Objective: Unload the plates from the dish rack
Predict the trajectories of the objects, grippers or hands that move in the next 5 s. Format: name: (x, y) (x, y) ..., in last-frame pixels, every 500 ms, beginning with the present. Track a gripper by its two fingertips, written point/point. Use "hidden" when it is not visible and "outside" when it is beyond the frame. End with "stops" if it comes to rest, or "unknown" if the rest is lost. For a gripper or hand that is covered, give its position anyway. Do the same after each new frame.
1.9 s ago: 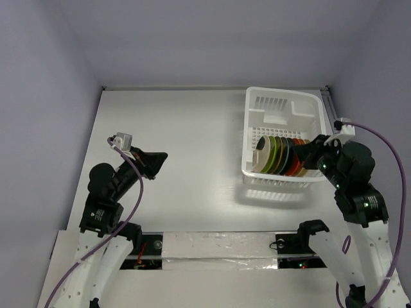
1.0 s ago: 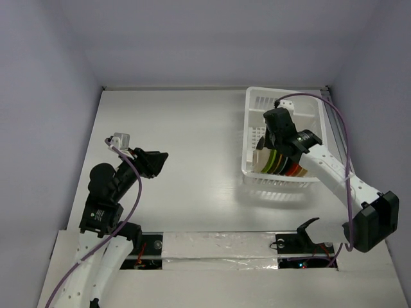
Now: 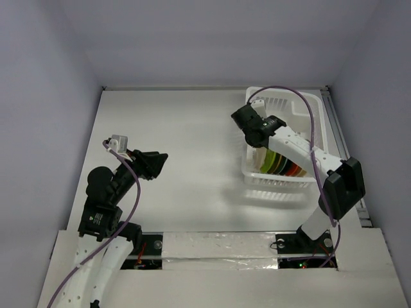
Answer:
cream plate with dark patch: (260, 153) (255, 137) (224, 121) (178, 156) (175, 159) stops
lime green plate: (268, 155) (268, 155) (268, 155) (268, 155) (268, 155) (268, 155) (268, 155) (270, 153) (271, 151) (263, 142) (233, 125)
left gripper: (168, 154)/(166, 158) (167, 154)/(166, 158) (165, 153)/(164, 157) (162, 153)/(161, 157) stops
right gripper: (259, 145)/(263, 146) (255, 130)/(259, 132) (238, 116)/(239, 121) (188, 145)/(191, 149) (189, 152)/(191, 156) (193, 147)/(196, 153) (257, 143)/(264, 146) (263, 143)/(269, 146) (268, 144)/(273, 145) (265, 137)/(269, 139) (247, 120)/(249, 125)

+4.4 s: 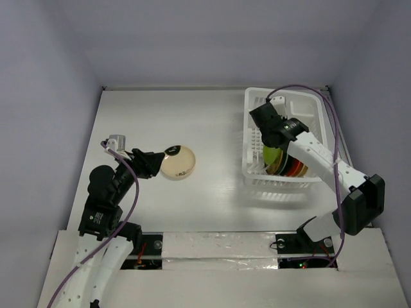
lime green plate: (271, 147) (241, 129) (207, 134) (186, 154) (177, 162) stops
yellow patterned plate with brown rim: (274, 155) (274, 155) (274, 155) (274, 155) (274, 155) (274, 155) (274, 155) (274, 155) (273, 145) (268, 132) (214, 134)
right gripper: (270, 141)/(274, 142) (252, 125)/(254, 129) (221, 127)/(223, 132) (196, 146)/(200, 151) (213, 149)/(218, 153) (260, 143)/(267, 147) (269, 151)/(276, 153) (272, 150)/(278, 151) (271, 140)/(276, 141) (270, 128)/(273, 130) (229, 128)/(231, 134)

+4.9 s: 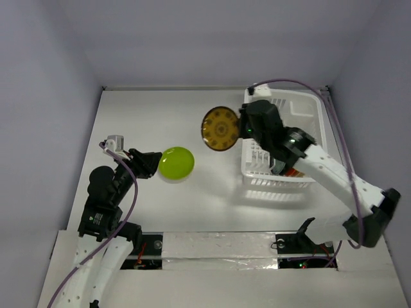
yellow patterned plate with brown rim: (221, 128) (195, 148) (177, 162) stops
blue patterned plate: (280, 156) (280, 156) (280, 156) (280, 156) (280, 156) (280, 156) (280, 155) (278, 149) (268, 135) (223, 141) (176, 162)
right gripper: (238, 123)/(239, 129) (206, 142)/(210, 147) (203, 153)/(208, 157) (254, 147)/(261, 151) (274, 149)/(282, 151) (278, 150)/(284, 151) (279, 147)/(283, 148) (276, 142)/(280, 143) (267, 131)/(271, 133) (232, 138)/(235, 143) (194, 155)/(197, 160)

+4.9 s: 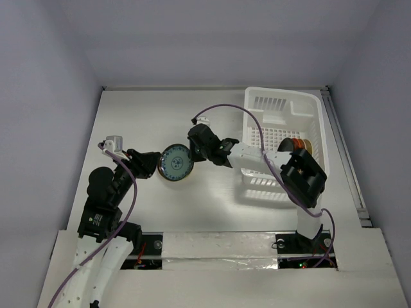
black plate: (286, 157) (286, 157) (286, 157) (286, 156) (285, 156) (285, 155) (286, 153) (285, 150) (283, 131) (201, 136) (175, 155)
right gripper: (189, 155)/(192, 160) (222, 156)/(227, 160) (256, 158)/(262, 160) (279, 157)/(286, 159) (281, 154)/(287, 155) (283, 151)/(287, 152) (283, 147)/(287, 148) (281, 143)/(285, 144) (279, 128)/(283, 129) (215, 130)/(217, 135) (190, 148)/(192, 153)

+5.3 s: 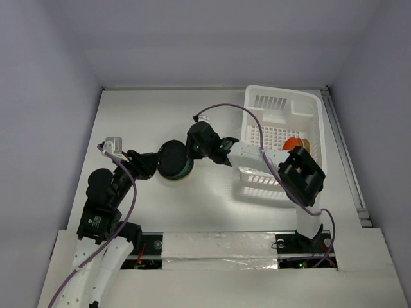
orange plate: (290, 156) (290, 156) (290, 156) (290, 156) (290, 156) (290, 156) (292, 154) (289, 144) (259, 138) (199, 150) (175, 159)
right gripper: (186, 151)/(191, 157) (186, 155)/(195, 163) (260, 141)/(267, 146) (286, 150)/(294, 153) (287, 152)/(295, 153) (288, 151)/(296, 152) (289, 147)/(294, 148) (287, 138)/(291, 139) (262, 134)/(265, 136) (210, 145)/(213, 149) (191, 153)/(198, 156)

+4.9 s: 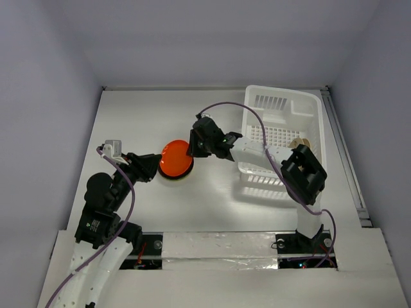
beige plate with small floral motifs: (296, 157) (296, 157) (296, 157) (296, 157) (296, 155) (295, 149) (291, 139) (245, 127) (199, 138) (175, 162) (176, 161)
right gripper: (187, 153)/(193, 156) (209, 152)/(217, 155) (265, 152)/(272, 154) (294, 151)/(301, 153) (294, 149)/(299, 150) (293, 143)/(297, 143) (289, 133)/(293, 134) (255, 123)/(257, 127) (212, 133)/(215, 138) (182, 154)/(189, 158) (242, 142)/(250, 146)

